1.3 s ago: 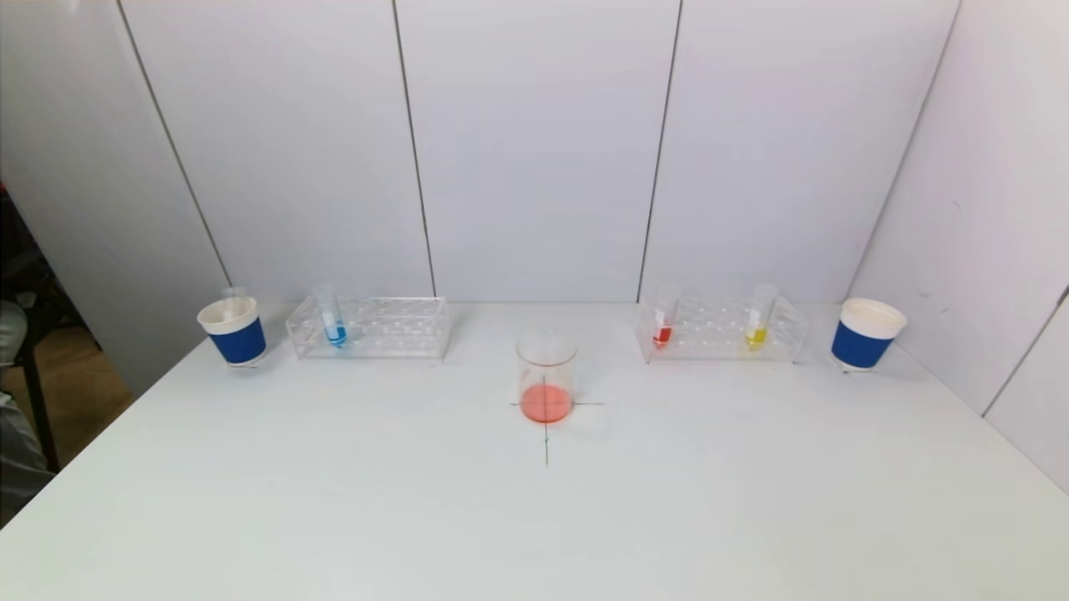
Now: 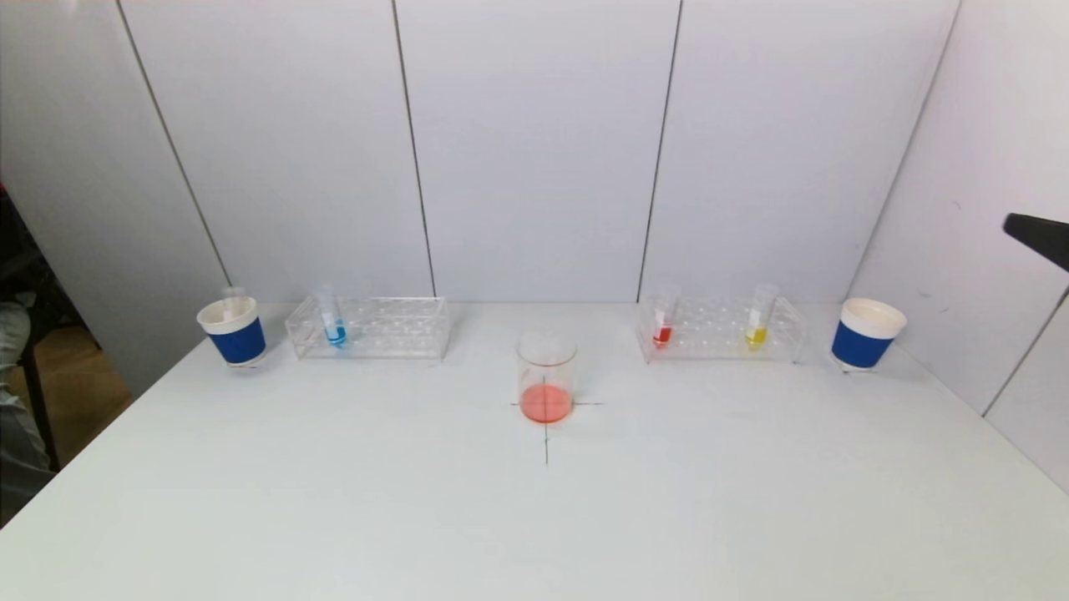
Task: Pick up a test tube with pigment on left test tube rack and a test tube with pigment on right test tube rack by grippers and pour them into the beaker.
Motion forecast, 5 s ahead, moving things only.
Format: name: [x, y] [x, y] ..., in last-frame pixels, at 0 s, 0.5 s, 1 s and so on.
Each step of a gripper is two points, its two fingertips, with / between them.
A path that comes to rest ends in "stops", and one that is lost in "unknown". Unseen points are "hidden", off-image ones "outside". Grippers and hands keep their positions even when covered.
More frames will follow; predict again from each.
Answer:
robot's right gripper: [1013, 207]/outside [826, 241]/[916, 245] [773, 275]/[850, 278] [751, 296]/[821, 298] [747, 298]/[816, 300] [743, 294]/[811, 296] [738, 288]/[804, 290] stops

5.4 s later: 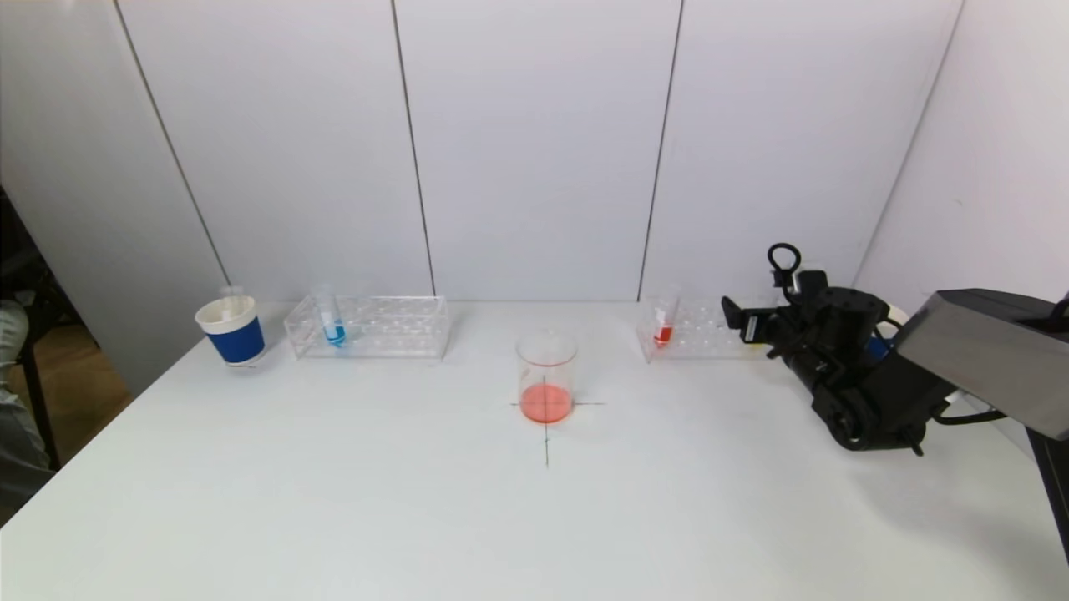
test tube with yellow pigment: [760, 319] [760, 319] [760, 319] [761, 317] [767, 304] [775, 277] [770, 230] [765, 183] [718, 188] [649, 219] [580, 250]
robot's right gripper: [733, 293]/[796, 295] [738, 293]/[791, 294] [755, 294]/[773, 294] [755, 293]/[773, 294] [760, 284]/[778, 284] [770, 256]/[789, 255] [785, 215]/[806, 214] [765, 161]/[787, 158] [664, 114]/[684, 105] [569, 159]/[582, 145] [546, 241]/[552, 223]

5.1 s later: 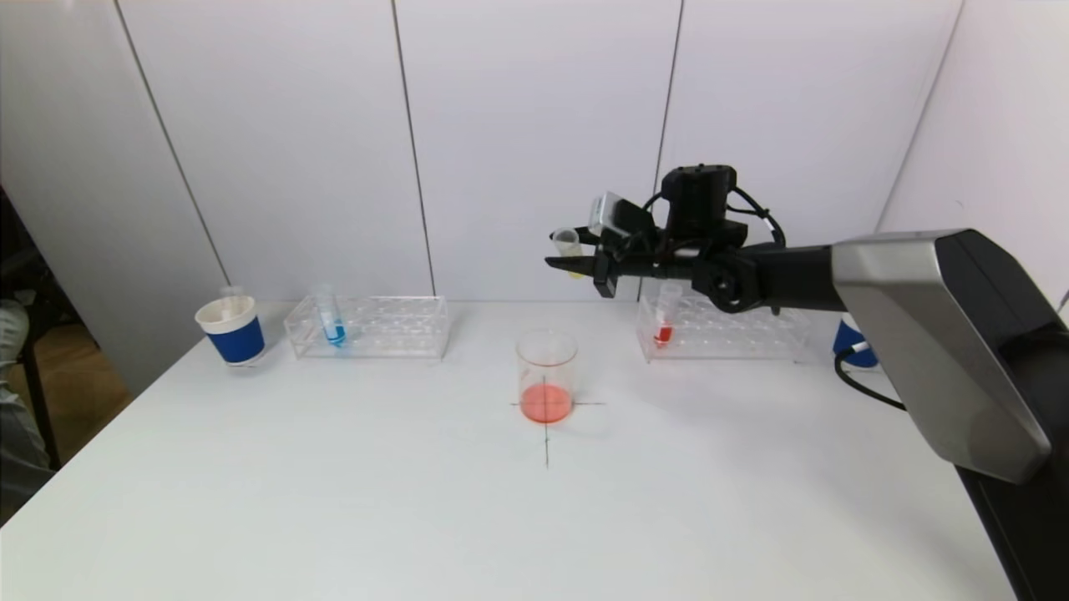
test tube with yellow pigment: [571, 254] [567, 265] [562, 277] [558, 288] [558, 292] [560, 286] [563, 279] [566, 272] [565, 268] stops
robot's right gripper: [548, 249]/[553, 231] [551, 264]/[554, 245] [541, 270]/[543, 251] [540, 284]/[543, 266] [540, 288]/[542, 269] [541, 283]/[542, 264] [544, 278]/[545, 260] [545, 271]/[545, 254] [546, 268]/[544, 252] [543, 260]/[541, 245] [543, 259]/[540, 244]

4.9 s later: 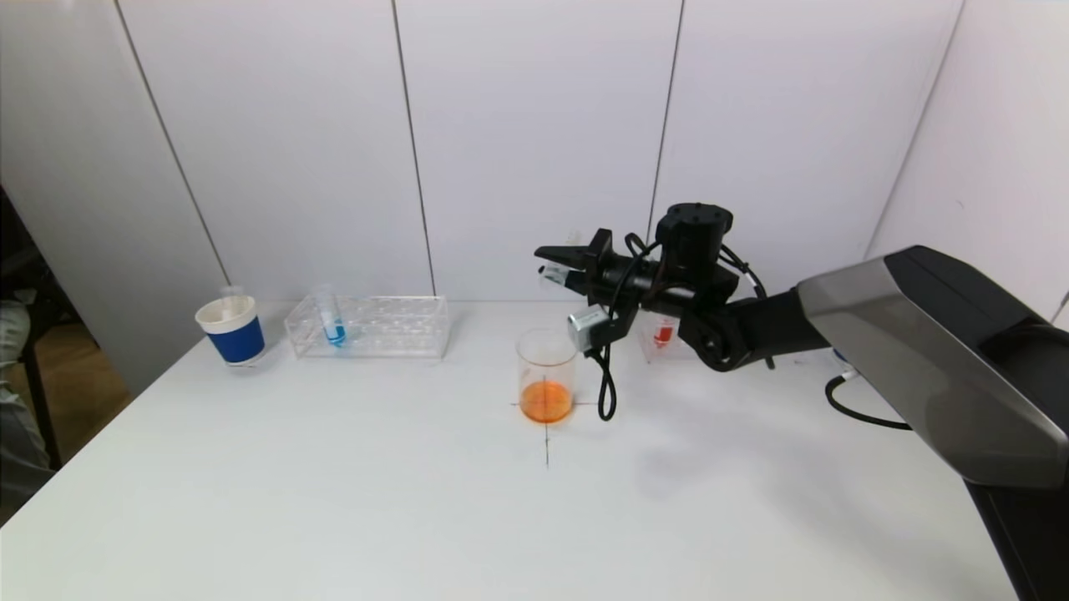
test tube with yellow pigment: [561, 260] [564, 260] [570, 249] [605, 220] [671, 184] [753, 179] [816, 193] [860, 210] [891, 232] [901, 258] [887, 287]
robot's right gripper: [543, 259]/[540, 244] [543, 264]/[541, 248] [552, 245]/[553, 227] [589, 195]/[599, 176] [653, 146]/[671, 134] [740, 149]/[759, 145] [811, 167]/[831, 166] [850, 187]/[871, 188] [885, 209]/[907, 212] [895, 233]/[917, 236] [883, 259]/[904, 262]

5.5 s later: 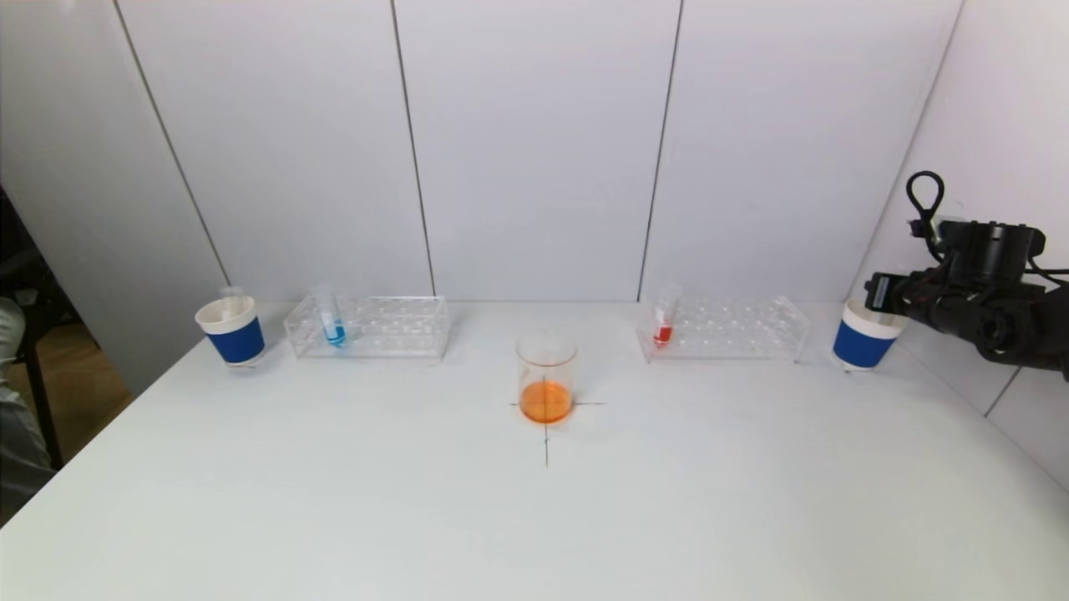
robot's right gripper: [875, 279]/[896, 282] [874, 284]/[894, 288] [873, 289]/[894, 292] [868, 281]/[903, 286] [851, 278]/[922, 288] [847, 253]/[922, 262] [838, 239]/[927, 244] [944, 279]/[1067, 287] outside outside outside

